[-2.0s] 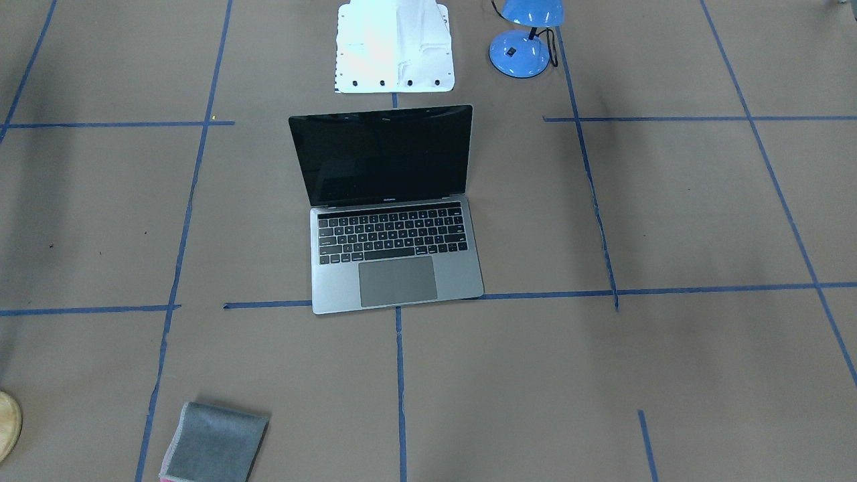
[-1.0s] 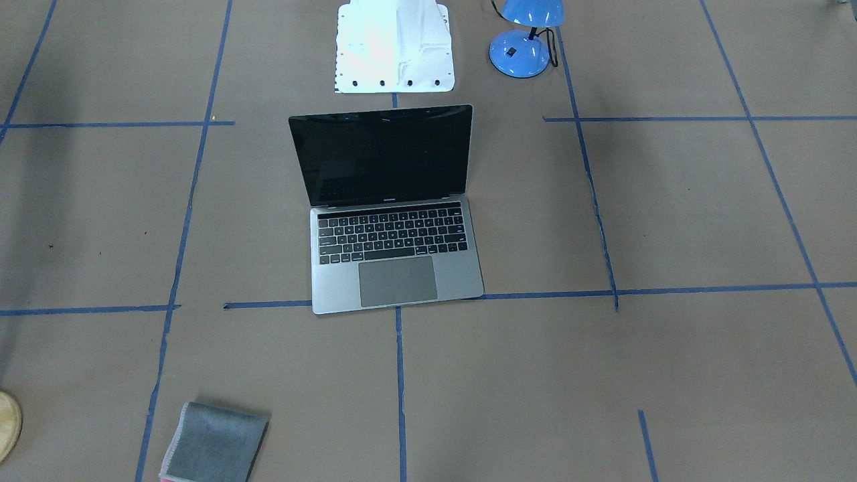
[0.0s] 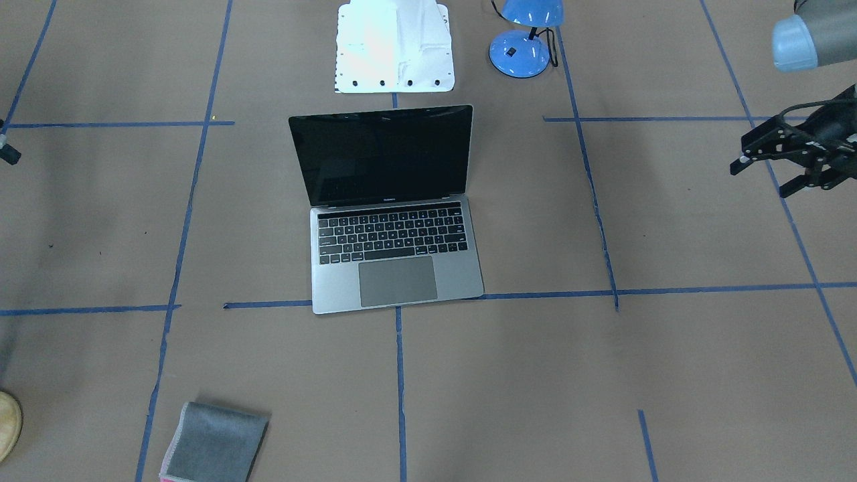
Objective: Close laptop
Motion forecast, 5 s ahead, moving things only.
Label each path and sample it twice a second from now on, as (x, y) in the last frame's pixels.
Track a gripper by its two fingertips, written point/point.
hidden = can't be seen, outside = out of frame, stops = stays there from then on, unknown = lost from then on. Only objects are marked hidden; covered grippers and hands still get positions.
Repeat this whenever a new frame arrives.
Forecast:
robot's left gripper: (779, 193)/(732, 172) (670, 178)/(632, 157) (588, 155)/(562, 141) (526, 116)/(525, 116) (484, 98)/(484, 98) (466, 96)/(465, 96) (457, 94)/(457, 94) (457, 96)/(457, 96) (461, 106)/(460, 106) (462, 119)/(462, 119) (464, 128)/(464, 128)
robot's right gripper: (13, 165)/outside (98, 158)/(61, 176) (175, 146)/(156, 157) (206, 118)/(205, 119) (245, 98)/(245, 98) (268, 90)/(268, 90) (290, 96)/(290, 96) (297, 109)/(297, 109) (308, 120)/(308, 120) (303, 128)/(303, 128) (299, 142)/(299, 142)

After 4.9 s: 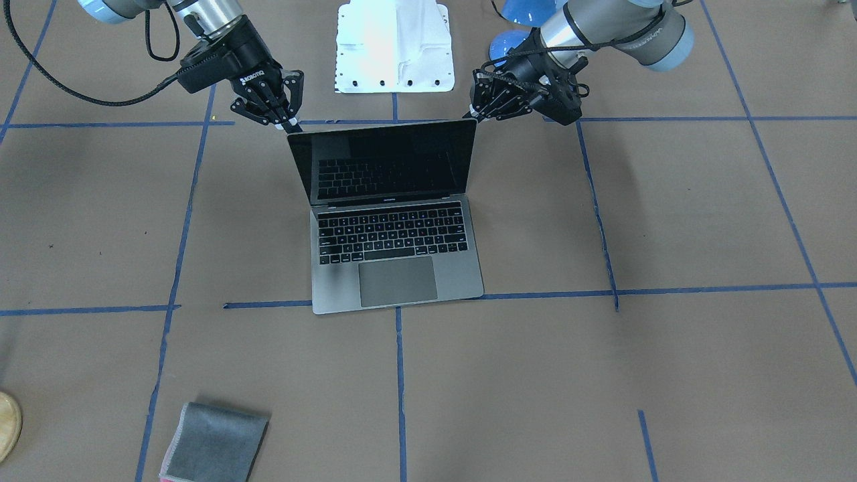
gray laptop: (390, 214) (390, 224) (392, 235) (394, 249) stops
robot's left gripper: (464, 127)/(463, 127) (470, 138)/(470, 138) (464, 152)/(464, 152) (465, 184)/(465, 184) (472, 214)/(472, 214) (474, 242)/(473, 242) (478, 269)/(478, 269) (478, 272)/(477, 272) (496, 266)/(479, 268) (602, 231)/(551, 234) (785, 215)/(725, 209)
robot's right gripper: (298, 141)/(298, 141) (297, 153)/(297, 153) (301, 179)/(301, 179) (295, 204)/(295, 204) (301, 229)/(301, 229) (309, 264)/(309, 264) (311, 289)/(311, 289) (314, 291)/(314, 291) (293, 290)/(281, 289) (213, 279)/(160, 281) (22, 257)/outside

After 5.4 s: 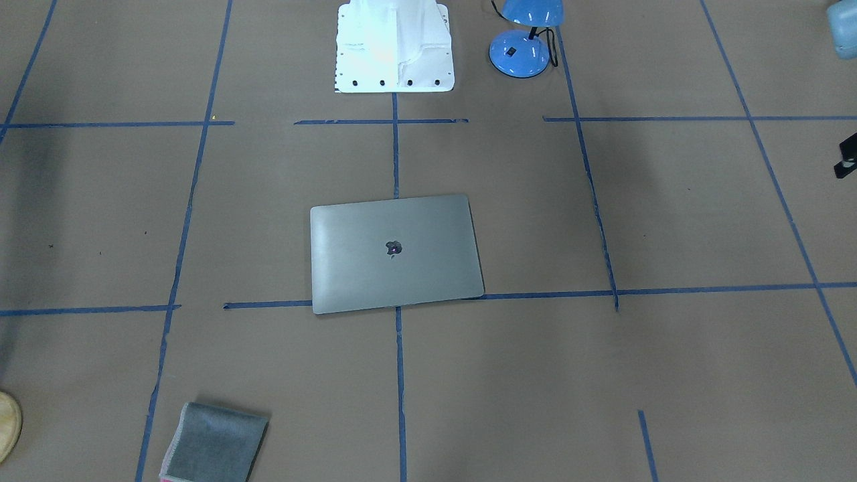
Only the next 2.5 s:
robot's left gripper: outside/(837, 173) outside stops

